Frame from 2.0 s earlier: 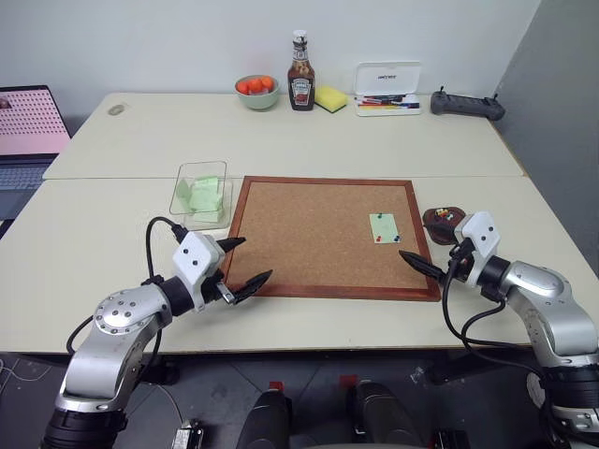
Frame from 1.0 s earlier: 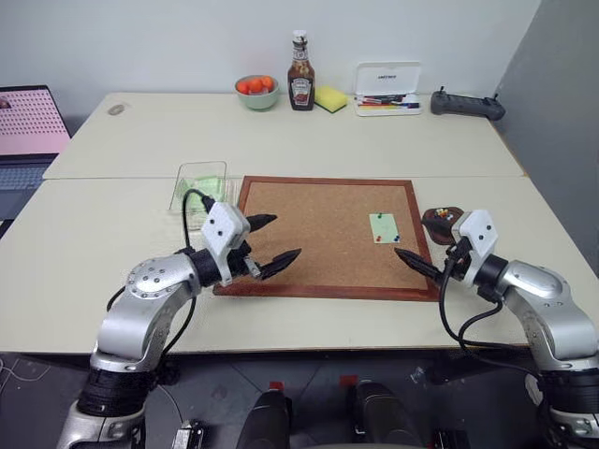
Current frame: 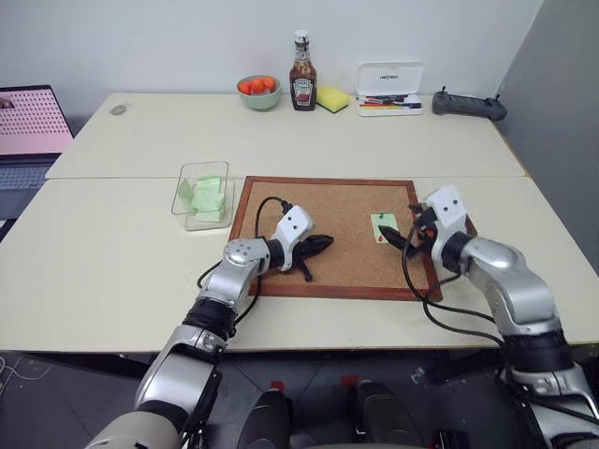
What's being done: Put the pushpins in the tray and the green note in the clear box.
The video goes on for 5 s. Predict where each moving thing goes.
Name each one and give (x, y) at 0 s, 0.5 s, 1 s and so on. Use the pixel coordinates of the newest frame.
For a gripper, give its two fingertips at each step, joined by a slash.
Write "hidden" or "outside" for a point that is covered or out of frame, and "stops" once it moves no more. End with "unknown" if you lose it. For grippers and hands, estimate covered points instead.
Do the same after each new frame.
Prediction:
green pushpin: (379, 216) (379, 216) (379, 216) (379, 213) (389, 196) (417, 187) hidden (447, 224) hidden hidden hidden
right gripper: (378, 225)/(408, 206) (372, 218)/(394, 206) (376, 217)/(383, 212) (377, 212)/(381, 209) (386, 195)/(389, 192) (428, 201)/(431, 198) (443, 226)/(452, 216) (431, 227)/(457, 203) (386, 245)/(411, 224) (388, 240)/(397, 233) (391, 233)/(396, 229)

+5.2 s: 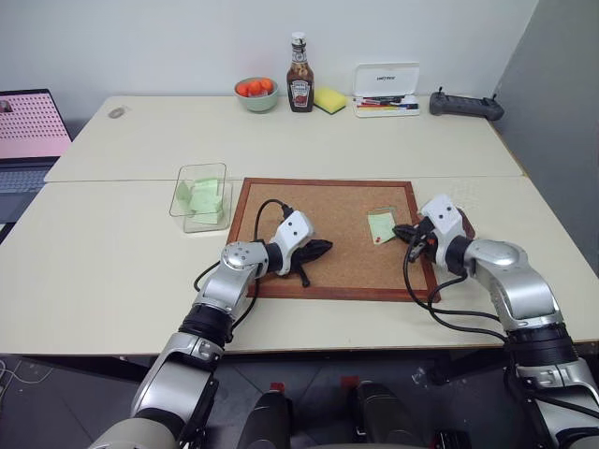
dark blue pushpin: (395, 231) (412, 230) (433, 233) (451, 241) hidden hidden hidden (455, 254) (454, 249) (453, 239) (451, 229)
right gripper: (392, 230)/(395, 227) (409, 229)/(412, 226) (430, 232)/(433, 229) (446, 232)/(455, 224) (422, 234)/(447, 215) (404, 247)/(432, 224) (421, 257)/(449, 235) (449, 260)/(474, 242) (447, 253)/(464, 241) (448, 242)/(459, 233) (449, 230)/(453, 225)

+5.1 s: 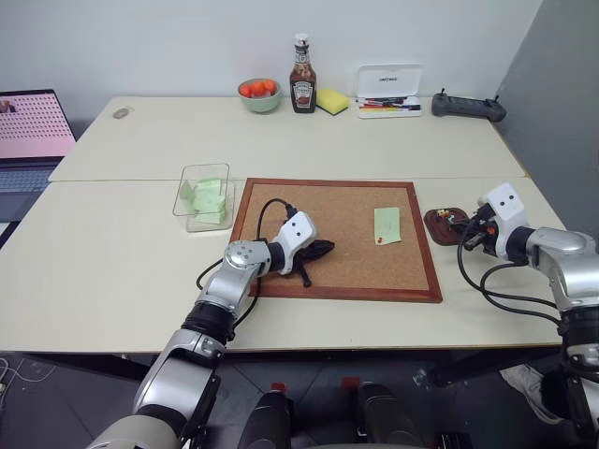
green paper note: (386, 225) (386, 225) (386, 225) (386, 224) (388, 223) (391, 210) (383, 212) (378, 214) (375, 215) stops
red pushpin: (378, 239) (378, 239) (378, 239) (378, 239) (379, 238) (382, 227) (375, 231) (370, 233) (368, 235) stops
left gripper: (335, 245)/(333, 242) (334, 245)/(332, 242) (333, 245)/(331, 242) (333, 245)/(331, 242) (334, 245)/(331, 242) (334, 245)/(331, 242) (337, 234)/(330, 226) (352, 226)/(339, 213) (376, 222)/(354, 203) (381, 218)/(368, 209) (380, 216)/(376, 214)
right gripper: (449, 227)/(452, 224) (445, 225)/(458, 216) (413, 238)/(435, 219) (396, 240)/(414, 225) (385, 237)/(395, 229) (379, 226)/(382, 224) (372, 230)/(375, 227) (367, 233)/(371, 230) stops

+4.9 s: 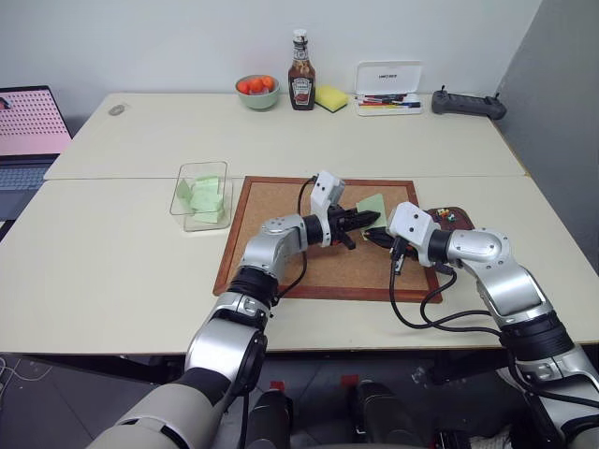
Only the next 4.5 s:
green paper note: (373, 215) (367, 218) (362, 220) (358, 219) (354, 211) (351, 205) (320, 182) (221, 167) (195, 184) (197, 196)
red pushpin: (366, 235) (364, 233) (368, 227) (401, 221) (444, 221) (453, 230) (452, 227) hidden hidden hidden
left gripper: (381, 214)/(377, 212) (375, 220)/(372, 218) (370, 220)/(367, 219) (364, 215)/(362, 213) (359, 208)/(357, 206) (356, 201)/(354, 199) (325, 177)/(322, 176) (226, 159)/(224, 158) (192, 174)/(181, 173) (194, 180)/(162, 178)
right gripper: (363, 234)/(367, 231) (361, 233)/(365, 230) (366, 227)/(369, 223) (398, 220)/(401, 217) (441, 220)/(444, 217) (450, 229)/(458, 220) (432, 220)/(454, 194) (340, 222)/(358, 183) (316, 230)/(333, 191) (312, 231)/(329, 193)

